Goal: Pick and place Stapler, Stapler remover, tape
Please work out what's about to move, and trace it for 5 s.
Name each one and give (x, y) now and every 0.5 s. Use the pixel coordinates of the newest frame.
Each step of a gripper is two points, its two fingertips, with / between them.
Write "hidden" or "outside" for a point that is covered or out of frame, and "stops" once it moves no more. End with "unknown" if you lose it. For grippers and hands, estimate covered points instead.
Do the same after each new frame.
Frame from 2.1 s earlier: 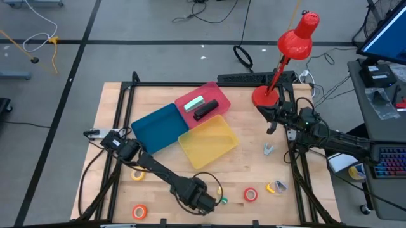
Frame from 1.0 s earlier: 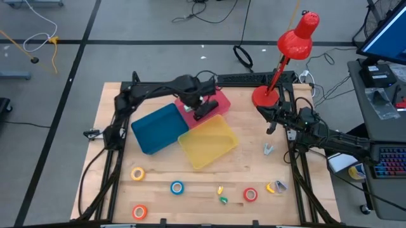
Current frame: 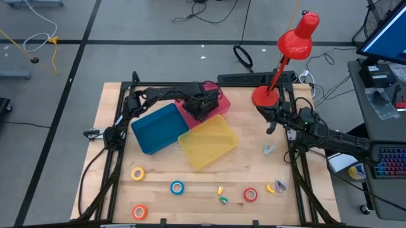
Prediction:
robot's left gripper: (188, 112)/(190, 113) (186, 114)/(189, 116) (185, 113)/(190, 117) (186, 106)/(194, 112) (217, 148)/(223, 155) (219, 184)/(227, 187) (219, 193)/(227, 195) (217, 189)/(225, 190) (215, 191)/(223, 192) (210, 191)/(218, 192) (214, 191)/(217, 191)
robot's right gripper: (256, 107)/(256, 107) (256, 107)/(256, 107) (256, 107)/(256, 107) (256, 108)/(256, 108) (255, 113)/(255, 113) stops

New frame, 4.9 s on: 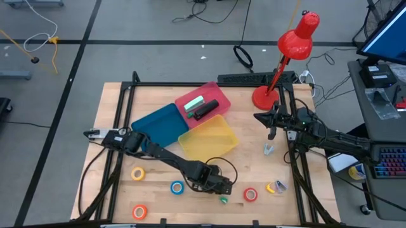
robot's left gripper: (212, 192)/(216, 192) (216, 188)/(216, 188) (217, 187)/(217, 187) (218, 187)/(218, 187) (224, 180)/(224, 180) (197, 116)/(197, 116) (197, 88)/(197, 88) (207, 91)/(207, 91) (208, 89)/(208, 89) (208, 94)/(210, 96) (207, 90)/(213, 93)

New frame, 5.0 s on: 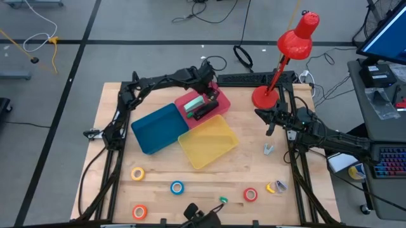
robot's left gripper: (207, 90)/(213, 93) (214, 110)/(218, 116) (226, 166)/(226, 174) (229, 192)/(228, 199) (227, 194)/(225, 204) (225, 195)/(223, 205) (226, 195)/(224, 205) (226, 197)/(226, 199) (228, 135)/(229, 137) (215, 87)/(217, 88) (209, 93)/(211, 94)

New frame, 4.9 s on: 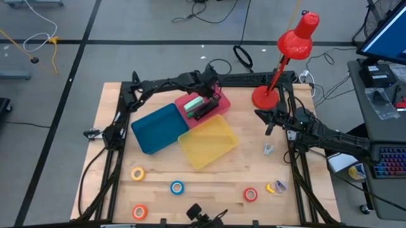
robot's left gripper: (210, 92)/(212, 93) (207, 94)/(209, 96) (207, 93)/(209, 94) (205, 92)/(207, 93) (207, 93)/(209, 94) (205, 92)/(209, 94) (207, 91)/(213, 92) (218, 99)/(224, 102) (228, 126)/(233, 132) (238, 132)/(241, 140) (236, 128)/(237, 136)
robot's right gripper: (255, 111)/(255, 111) (255, 110)/(255, 110) (255, 110)/(255, 110) (255, 110)/(255, 110) (255, 110)/(255, 110) (255, 110)/(255, 110) (254, 112)/(254, 112) (254, 134)/(254, 134) (263, 152)/(263, 152) (265, 150)/(265, 150) (262, 141)/(262, 141)

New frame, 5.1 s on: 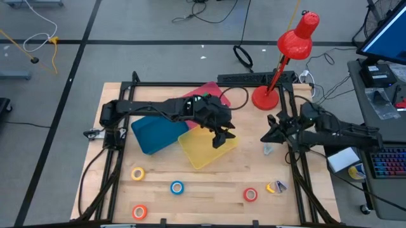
robot's left gripper: (235, 127)/(236, 136) (208, 125)/(209, 133) (173, 129)/(173, 138) (163, 130)/(162, 138) stops
robot's right gripper: (261, 140)/(261, 140) (256, 144)/(256, 144) (248, 152)/(248, 152) (267, 176)/(267, 176) (276, 185)/(276, 184) (272, 193)/(272, 185) (275, 194)/(276, 185) (277, 194)/(277, 186) (278, 199)/(279, 190) (279, 199)/(280, 191) (269, 194)/(268, 186)

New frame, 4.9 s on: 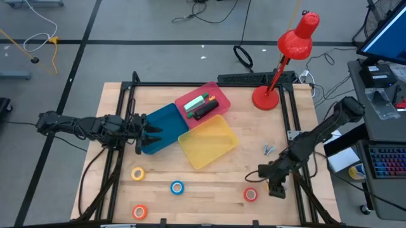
robot's right gripper: (270, 196)/(270, 188) (269, 193)/(268, 184) (266, 194)/(264, 185) (266, 195)/(265, 183) (269, 193)/(269, 182) (269, 192)/(270, 179) (269, 193)/(269, 180) (270, 196)/(271, 183) (269, 193)/(271, 181) stops

